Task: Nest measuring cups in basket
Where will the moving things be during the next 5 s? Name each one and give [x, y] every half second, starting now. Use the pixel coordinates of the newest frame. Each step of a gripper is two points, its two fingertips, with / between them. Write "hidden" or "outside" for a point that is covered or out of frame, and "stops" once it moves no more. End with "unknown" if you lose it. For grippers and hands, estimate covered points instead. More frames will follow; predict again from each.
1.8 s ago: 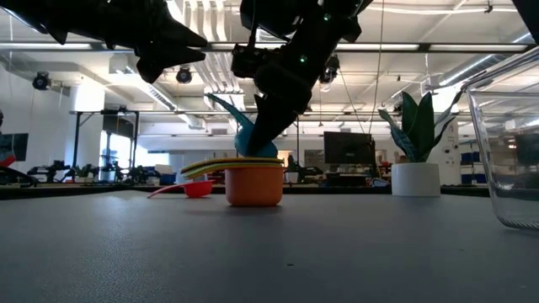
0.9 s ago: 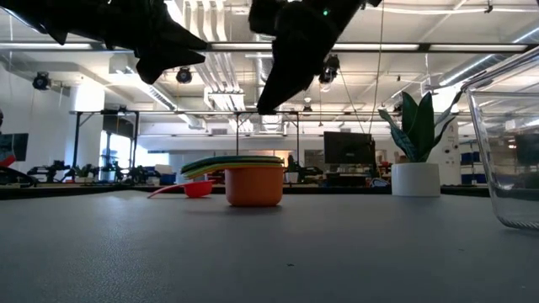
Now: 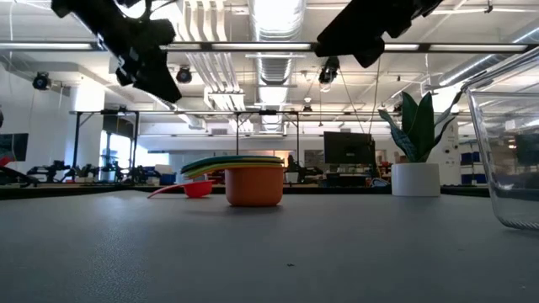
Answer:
red measuring cup: [190, 189] [190, 189] [190, 189] [190, 189] [190, 189] [190, 189] [190, 189] [192, 180] [195, 166] [198, 153] [193, 84]
robot's left gripper: [175, 102]/[179, 99] [177, 133]/[183, 131] [181, 144]/[188, 143] [180, 155]/[188, 154] [185, 170]/[194, 172] [185, 179]/[194, 181] [181, 179]/[191, 182] [171, 194]/[177, 199] [177, 193]/[180, 195] [176, 173]/[180, 172] [177, 97]/[178, 87]
robot's right gripper: [321, 44]/[319, 52] [329, 41]/[325, 50] [326, 35]/[323, 44] [326, 35]/[323, 45] [324, 30]/[320, 40] [323, 30]/[320, 40] [323, 32]/[320, 41] [322, 33]/[319, 42] [321, 31]/[318, 40] [320, 33]/[318, 42] outside/[301, 5]

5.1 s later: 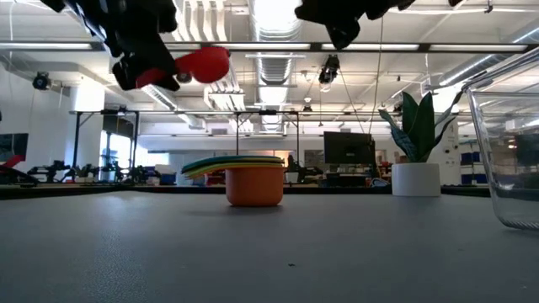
red measuring cup: [192, 67] [200, 40] [217, 23] [236, 65] [245, 90] [246, 109] [244, 144] [253, 162] stops
robot's left gripper: [177, 88]/[178, 76] [186, 66]/[184, 50] [202, 51]/[200, 34] [221, 94]/[223, 85] [220, 107]/[223, 101] [219, 123]/[222, 119] [215, 158]/[220, 154] [217, 138]/[224, 128] [108, 59]/[86, 36] outside outside
robot's right gripper: outside/[299, 10] outside/[301, 3] outside outside outside/[342, 2] outside/[346, 6] stops

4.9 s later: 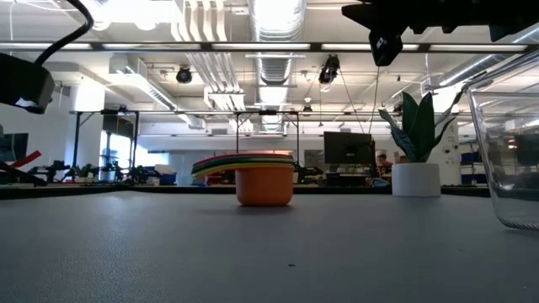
blue measuring cup: hidden hidden hidden [61, 146] [210, 122] [254, 135] [255, 154] stops
robot's left gripper: outside outside outside [77, 156]/[77, 156] [232, 111]/[232, 111] [262, 141]/[262, 141] [257, 147]/[264, 140] [258, 137]/[264, 130] [233, 87]/[236, 77] [201, 123]/[202, 114] [225, 116]/[226, 105]
robot's right gripper: outside/[344, 8] outside/[344, 9] outside/[344, 9] outside/[344, 9] outside/[344, 11] outside/[344, 9] [350, 2]/[345, 15] [350, 7]/[346, 20] [348, 12]/[344, 24] stops

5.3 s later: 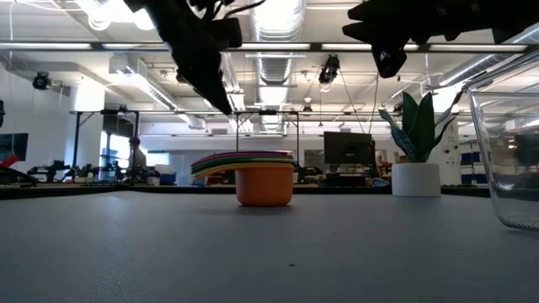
teal measuring cup: [253, 165] [253, 165] [253, 165] [258, 165] [276, 166] [302, 166] [307, 166] [307, 166] [307, 165] [303, 162] [300, 159]
red measuring cup: [253, 162] [253, 162] [253, 162] [258, 162] [276, 161] [303, 161] [308, 161] [308, 161] [307, 160] [304, 157] [300, 154]
blue measuring cup: [254, 157] [254, 157] [254, 157] [259, 157] [276, 157] [304, 156] [310, 156] [310, 156] [309, 155] [304, 153] [300, 150]
orange measuring cup: [259, 184] [259, 184] [259, 184] [262, 185] [277, 186] [302, 186] [307, 186] [307, 186] [306, 185] [301, 182] [297, 179]
green measuring cup: [253, 175] [253, 175] [253, 175] [260, 175] [280, 176] [305, 176] [310, 176] [310, 176] [309, 175] [304, 172] [300, 169]
yellow measuring cup: [253, 170] [253, 170] [253, 170] [258, 170] [275, 171] [300, 171] [305, 171] [305, 171] [304, 170] [302, 167] [299, 164]
robot's left gripper: [228, 115]/[228, 112] [210, 140]/[215, 142] [206, 176]/[209, 178] [208, 178]/[214, 177] [256, 172]/[267, 159] [267, 139]/[276, 129] [270, 119]/[273, 116] [299, 135]/[299, 135] [310, 171]/[312, 173] [288, 178]/[299, 180] [273, 173]/[277, 174]
robot's right gripper: [349, 17]/[345, 28] [348, 18]/[344, 30] [348, 20]/[344, 31] [348, 21]/[345, 32] [347, 23]/[344, 34] [347, 22]/[344, 33] [338, 7]/[337, 18] outside/[334, 5] [339, 7]/[337, 17] stops

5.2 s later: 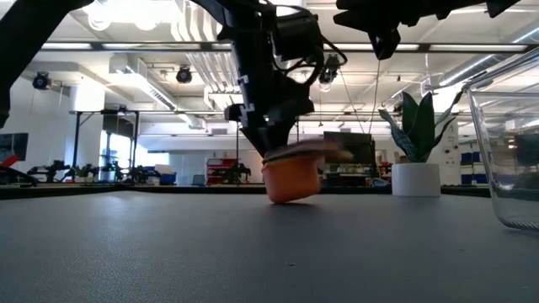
teal measuring cup: [298, 157] [300, 163] [301, 165] [301, 165] [302, 167] [304, 167] [304, 167] [304, 167] [300, 157] [328, 110] [393, 40]
red measuring cup: [298, 153] [301, 159] [302, 161] [302, 161] [304, 164] [305, 164] [306, 164] [306, 164] [300, 153] [327, 104] [392, 33]
blue measuring cup: [298, 149] [301, 155] [302, 157] [302, 157] [306, 161] [307, 161] [307, 161] [307, 161] [301, 148] [327, 98] [386, 28]
orange measuring cup: [295, 178] [293, 182] [292, 183] [292, 183] [291, 182] [293, 181] [293, 181] [293, 181] [291, 174] [324, 131] [389, 68]
green measuring cup: [298, 167] [298, 172] [298, 174] [298, 174] [298, 175] [299, 175] [300, 175] [300, 175] [297, 167] [327, 122] [394, 56]
yellow measuring cup: [298, 162] [299, 167] [300, 169] [300, 169] [301, 172] [302, 172] [302, 172] [302, 172] [299, 162] [328, 116] [394, 47]
robot's left gripper: [269, 163]/[278, 165] [264, 100]/[277, 97] [225, 37]/[228, 16] [203, 52]/[201, 28] [209, 51]/[207, 28] [211, 55]/[209, 33] [210, 57]/[209, 34] [210, 57]/[209, 34] [210, 57]/[209, 35] [208, 64]/[206, 42] [206, 68]/[205, 47]
robot's right gripper: [339, 7]/[337, 18] outside/[336, 12] [326, 78]/[326, 86] [314, 144]/[322, 142] [323, 172]/[330, 167] [311, 151]/[322, 152] [316, 166]/[330, 162] [313, 192]/[328, 187] [318, 187]/[322, 186] [347, 152]/[347, 152] [444, 29]/[443, 32]

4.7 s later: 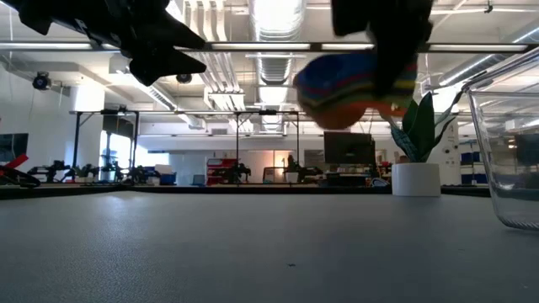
teal measuring cup: [348, 82] [424, 12] [387, 104] [397, 156] [403, 165] stops
red measuring cup: [347, 76] [422, 4] [387, 98] [396, 151] [404, 161] stops
blue measuring cup: [346, 69] [413, 0] [386, 92] [395, 146] [406, 157] stops
orange measuring cup: [346, 105] [418, 44] [380, 130] [392, 181] [398, 185] stops
green measuring cup: [349, 95] [424, 29] [386, 118] [397, 170] [402, 175] stops
yellow measuring cup: [349, 88] [424, 20] [387, 111] [397, 162] [403, 170] stops
robot's left gripper: [206, 68]/[205, 47] [208, 62]/[208, 39] [221, 67]/[221, 44] [243, 57]/[244, 32] [251, 53]/[251, 27] [250, 53]/[250, 27] [250, 52]/[249, 27] [249, 51]/[248, 25] [249, 47]/[248, 21] [240, 33]/[237, 6] [224, 21]/outside
robot's right gripper: [378, 105]/[378, 106] [478, 8]/[477, 13] [394, 105]/[394, 108] [411, 160]/[413, 163] [422, 158]/[433, 180] [416, 131]/[430, 153] [418, 127]/[429, 149] [422, 132]/[430, 151] [423, 120]/[429, 139] [443, 132]/[451, 145] [442, 132]/[451, 146]

